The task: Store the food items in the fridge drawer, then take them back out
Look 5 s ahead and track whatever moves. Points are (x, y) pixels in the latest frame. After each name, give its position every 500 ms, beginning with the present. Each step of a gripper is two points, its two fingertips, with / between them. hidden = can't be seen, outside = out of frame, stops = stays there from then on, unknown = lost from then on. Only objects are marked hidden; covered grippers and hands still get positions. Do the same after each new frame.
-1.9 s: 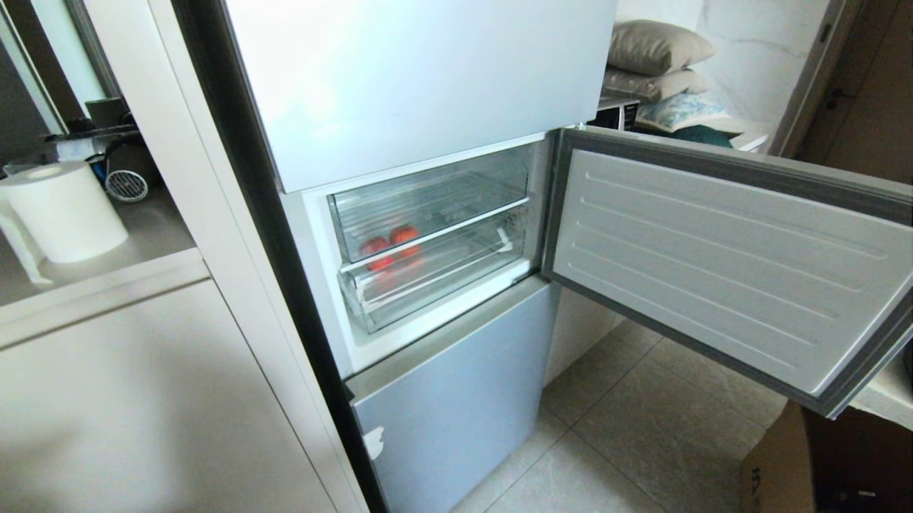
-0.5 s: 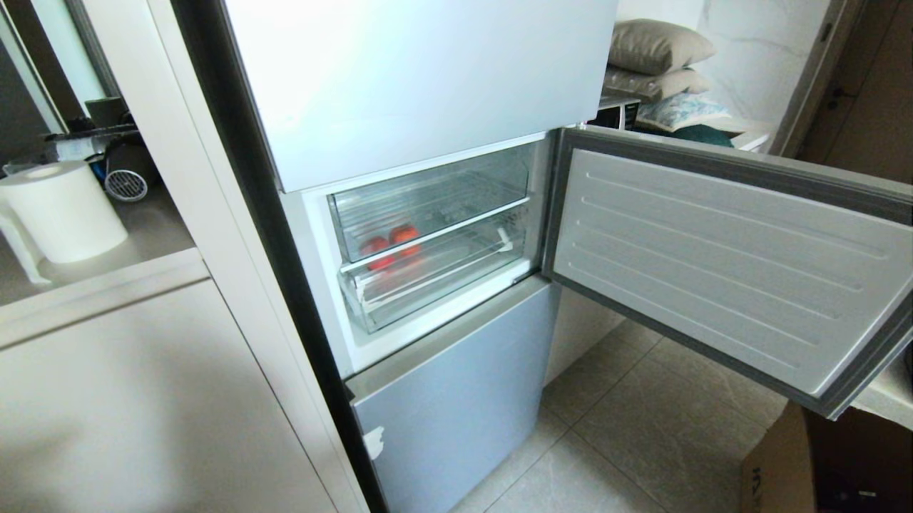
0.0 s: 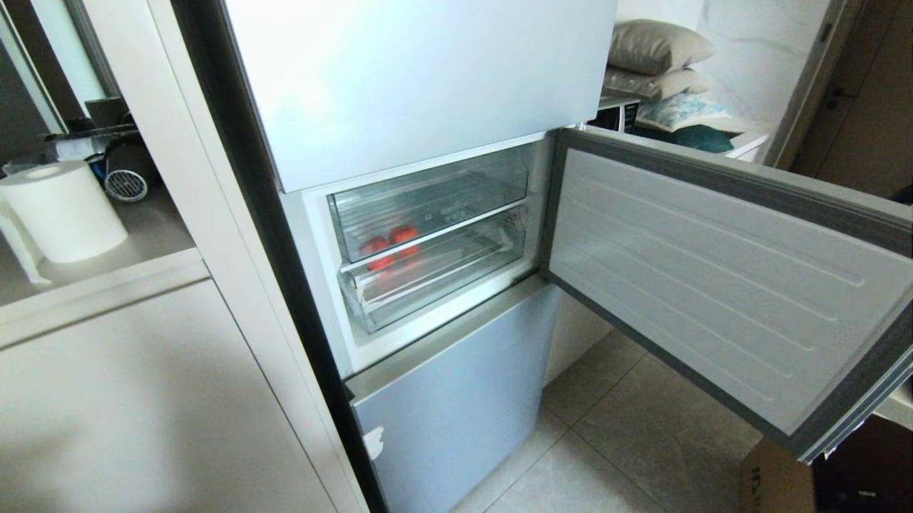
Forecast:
silver fridge door: (720, 271) (711, 287) (692, 299) (659, 306) (618, 310) (547, 298) (467, 269) (448, 256) stops
robot's right gripper: outside outside outside (822, 302)/(823, 303) (679, 287)/(681, 288) (571, 264)/(572, 264) (497, 257)/(498, 257) (508, 269)/(509, 269) (607, 277)/(609, 277) (866, 400)/(868, 400) outside

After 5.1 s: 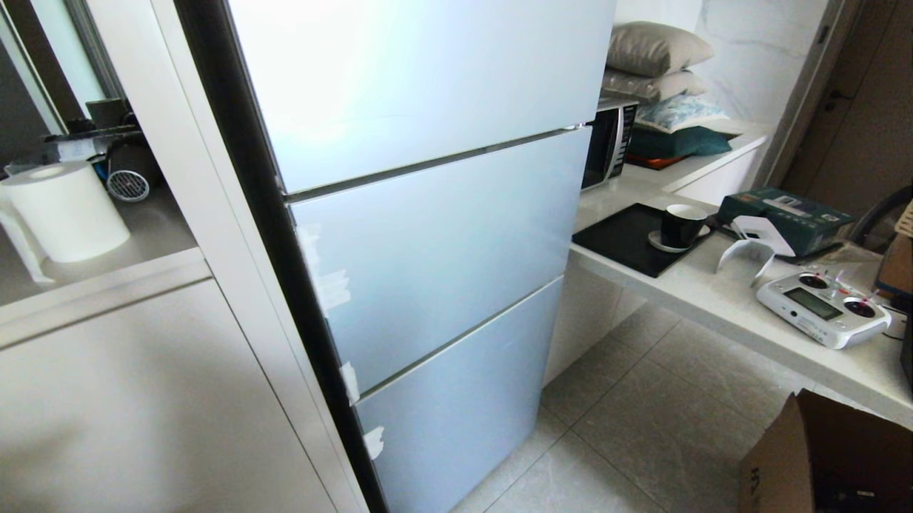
robot's left gripper: outside outside outside outside (139, 367)/(140, 366) (207, 286)/(208, 284) (254, 252)/(255, 250) (261, 252)/(262, 251) (273, 240)/(274, 239) (284, 242)/(286, 241) (310, 249)/(312, 247)

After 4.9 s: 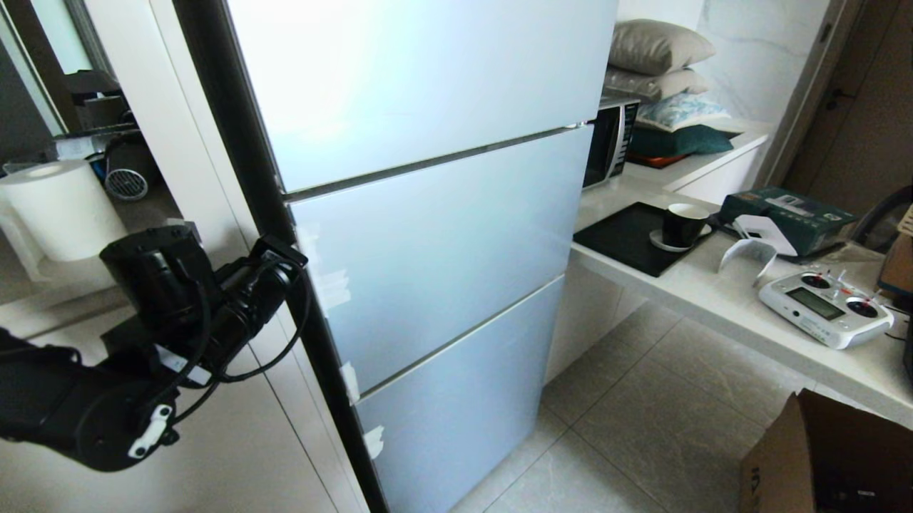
silver fridge door: (448, 256) (454, 262) (464, 269) (469, 274) (480, 278) (508, 290) (611, 311) (715, 280) (725, 254) (721, 264) (717, 274)
robot's left gripper: (306, 246)/(308, 245) (328, 263)/(330, 262) (342, 284)/(343, 282) (338, 341)/(339, 340) (323, 251)/(324, 250) (354, 263)/(355, 261) (377, 307)/(379, 305) (272, 219)/(274, 218) (142, 131)/(145, 131) outside outside

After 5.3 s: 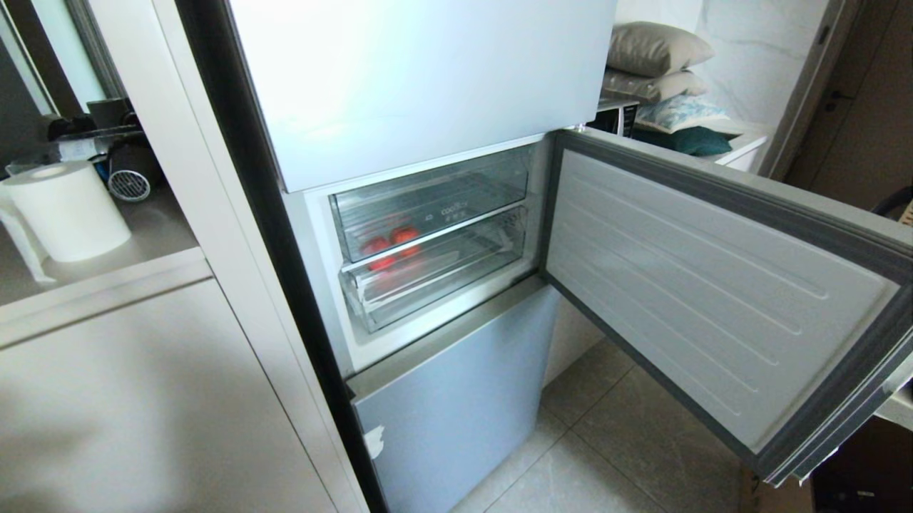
silver fridge door: (715, 281) (713, 284) (712, 285) (717, 277) (721, 269) (723, 265) (723, 264) (723, 264) (723, 264) (723, 264) (766, 278)
clear plastic drawer: (434, 265) (434, 265) (434, 265) (434, 265) (434, 265) (434, 265) (434, 265) (434, 265) (434, 265) (434, 265) (471, 266)
red fruit: (378, 254) (378, 254) (378, 254) (378, 254) (378, 254) (378, 254) (378, 254) (378, 254) (378, 254) (378, 254) (413, 252)
orange fruit: (405, 241) (405, 241) (405, 241) (405, 241) (405, 241) (405, 241) (405, 241) (405, 241) (405, 241) (405, 241) (440, 241)
robot's right gripper: outside outside (842, 300)/(844, 300) (865, 296)/(867, 296) (892, 308)/(894, 308) (909, 396)/(911, 396) outside outside outside outside outside

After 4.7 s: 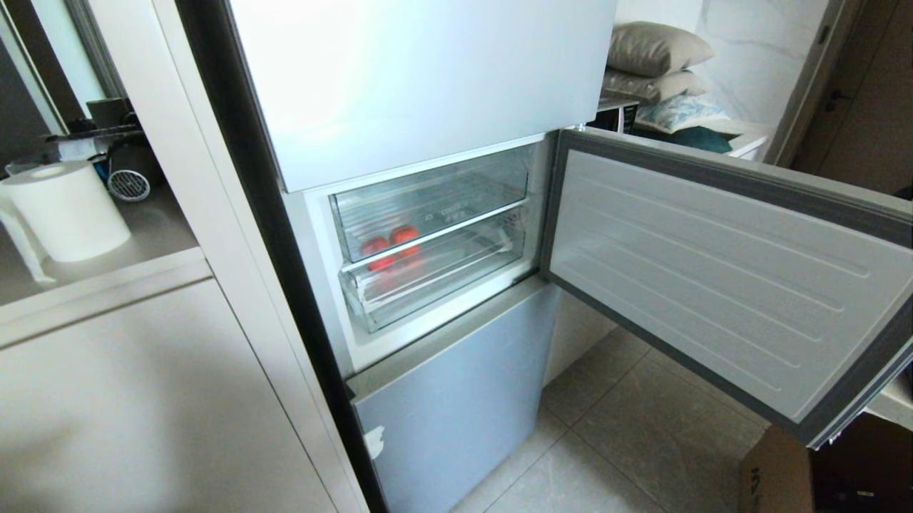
silver fridge door: (723, 264) (788, 286) (853, 308) hidden hidden hidden hidden hidden hidden hidden hidden
clear plastic drawer: (434, 265) (490, 266) (547, 267) (614, 277) (688, 291) (763, 305) stops
red fruit: (378, 254) (431, 251) (484, 249) (544, 253) (610, 262) (676, 270) stops
orange fruit: (405, 241) (457, 241) (510, 241) (571, 247) (639, 257) (706, 267) stops
robot's right gripper: outside outside outside outside outside outside outside outside outside (848, 400)/(850, 400) (732, 336)/(737, 336)

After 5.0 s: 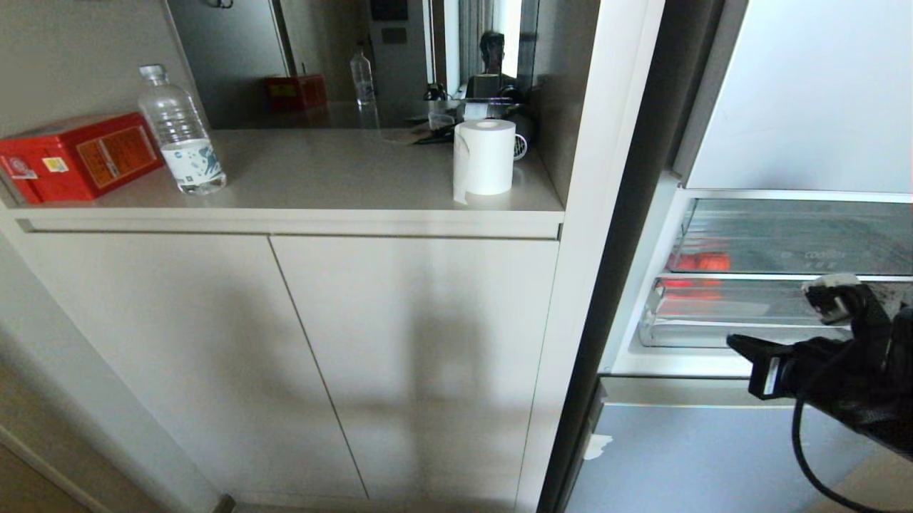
clear plastic drawer: (767, 306) (767, 306) (767, 306) (767, 306) (767, 306) (767, 306) (769, 308) (772, 311) (776, 314) (788, 324) (799, 334)
red fruit: (680, 271) (680, 271) (680, 271) (680, 271) (680, 271) (680, 271) (681, 272) (683, 274) (684, 276) (691, 287) (699, 298)
orange fruit: (710, 268) (710, 268) (710, 268) (710, 268) (710, 268) (710, 268) (712, 269) (715, 270) (718, 272) (728, 282) (738, 292)
robot's right gripper: (732, 336)/(737, 336) (678, 331)/(717, 326) (657, 347)/(706, 341) (653, 327)/(708, 323) (647, 315)/(703, 312) (645, 306)/(701, 305) (652, 305)/(695, 304) (655, 298)/(657, 298) (655, 306)/(657, 306) (669, 331)/(672, 330) (679, 365)/(703, 363)

